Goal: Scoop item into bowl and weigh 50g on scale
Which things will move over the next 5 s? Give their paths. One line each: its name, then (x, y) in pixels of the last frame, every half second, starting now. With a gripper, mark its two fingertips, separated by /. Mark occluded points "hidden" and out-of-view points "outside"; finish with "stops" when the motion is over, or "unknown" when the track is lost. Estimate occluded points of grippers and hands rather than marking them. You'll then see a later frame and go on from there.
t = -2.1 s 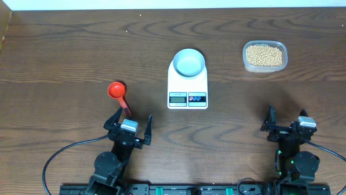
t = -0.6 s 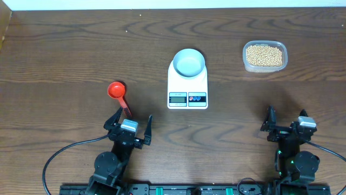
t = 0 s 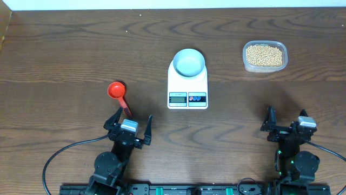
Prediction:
robot's left gripper: (123, 108)/(150, 117) (123, 108)/(150, 117) (123, 108)/(150, 117) (123, 108)/(150, 117) (123, 108)/(150, 117) (123, 108)/(150, 117) (123, 108)/(150, 117) (123, 108)/(150, 117) (123, 108)/(150, 117) (123, 108)/(150, 117) (123, 94)/(151, 104)

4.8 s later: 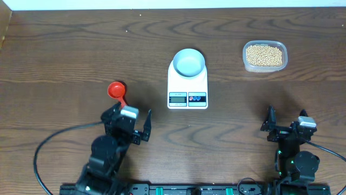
red measuring scoop: (119, 96) (119, 96) (119, 96) (119, 96) (119, 96) (119, 96) (119, 96) (122, 93) (135, 81) (149, 72) (169, 68)
robot's left gripper: (122, 101)/(150, 110) (121, 85)/(150, 92) (108, 70)/(133, 71) (100, 86)/(113, 83) (105, 90)/(113, 88) (106, 91)/(113, 89) (109, 91)/(112, 90) (112, 89)/(113, 89) (117, 66)/(117, 66) (140, 69)/(141, 69) (162, 63)/(162, 63)
robot's right gripper: (271, 107)/(301, 111) (271, 107)/(301, 111) (271, 107)/(301, 111) (271, 107)/(301, 111) (271, 107)/(301, 111) (271, 107)/(301, 111) (271, 107)/(301, 111) (271, 107)/(301, 111) (271, 107)/(301, 111) (267, 104)/(296, 104) (256, 103)/(283, 93)

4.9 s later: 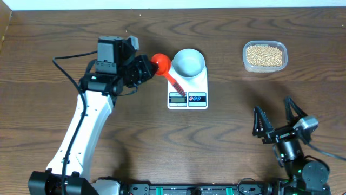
red measuring scoop: (165, 70) (184, 63) (192, 63) (191, 70) (190, 75) (191, 75) (193, 75) (196, 76) (206, 78) (220, 77) (239, 72)
robot's left gripper: (157, 66)/(158, 65) (175, 59)/(175, 58) (182, 64)/(182, 63) (180, 73)/(181, 73) (177, 77)/(177, 76) (181, 79)/(181, 78) (180, 79)/(181, 78) (175, 86)/(185, 74) (165, 94)/(179, 85) (160, 93)/(180, 90) (154, 99)/(180, 97)
robot's right gripper: (257, 106)/(284, 98) (243, 81)/(260, 65) (218, 78)/(224, 68) (203, 80)/(209, 77) (199, 79)/(203, 78) (197, 81)/(199, 80) (198, 80)/(198, 80) (200, 81)/(200, 81) (207, 82)/(207, 82) (220, 80)/(220, 80) (246, 69)/(246, 69)

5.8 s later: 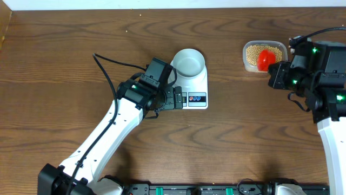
red measuring scoop: (270, 63) (278, 57) (285, 52) (283, 53) (284, 53) (283, 54) stops
robot's left gripper: (153, 100)/(180, 99) (159, 90)/(185, 89) (161, 85)/(187, 84) (164, 75)/(190, 74) (172, 83)/(196, 84) (188, 98)/(208, 99) (193, 98)/(212, 100) stops
robot's right gripper: (270, 67)/(270, 67) (285, 56)/(285, 56) (284, 56)/(284, 56) (283, 56)/(283, 56) (283, 56)/(283, 56) (283, 57)/(283, 57) (282, 60)/(282, 60) stops

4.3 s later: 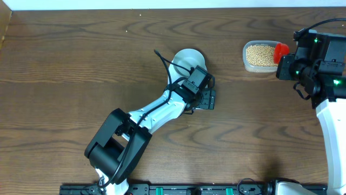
robot's left gripper: (194, 97)/(213, 100) (191, 96)/(211, 99) (192, 96)/(211, 99) (192, 97)/(211, 100) (192, 97)/(211, 100) (193, 98)/(212, 101) (195, 97)/(214, 101) (199, 85)/(220, 90) (193, 86)/(215, 91) (197, 85)/(218, 90) (197, 95)/(217, 101)

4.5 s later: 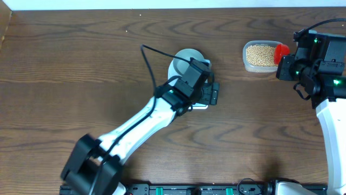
robot's left gripper: (197, 85)/(218, 90) (197, 95)/(217, 101) (196, 98)/(215, 103) (194, 97)/(214, 102) (192, 97)/(212, 102) (194, 96)/(214, 102) (195, 97)/(215, 102) (195, 97)/(215, 102) (191, 85)/(214, 92) (170, 84)/(192, 92) (165, 81)/(187, 92)

